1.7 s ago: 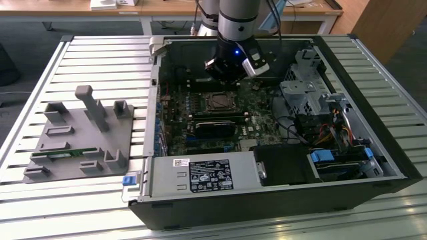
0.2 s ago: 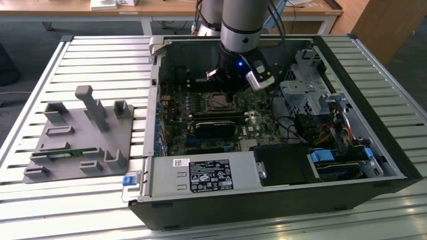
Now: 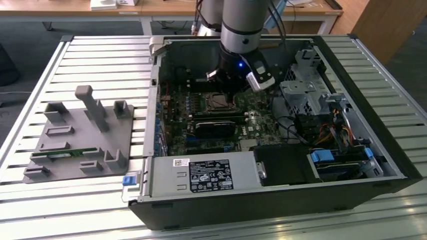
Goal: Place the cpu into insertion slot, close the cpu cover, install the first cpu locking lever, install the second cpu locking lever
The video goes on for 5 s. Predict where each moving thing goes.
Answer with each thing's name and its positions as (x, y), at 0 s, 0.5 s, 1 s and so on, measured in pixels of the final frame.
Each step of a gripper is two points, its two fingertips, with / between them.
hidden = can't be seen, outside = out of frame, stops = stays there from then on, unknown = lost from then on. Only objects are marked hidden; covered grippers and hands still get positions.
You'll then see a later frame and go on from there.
metal CPU locking lever: (231, 105) (231, 105) (230, 105) (230, 105) (227, 106) (224, 106) stops
gripper: (228, 104)/(228, 104) (228, 106)/(228, 106) (226, 106)/(226, 106) (226, 108)/(226, 108) (222, 108)/(222, 108) (217, 109)/(217, 109) (215, 111)/(215, 111) (215, 109)/(215, 109) (215, 111)/(214, 111) stops

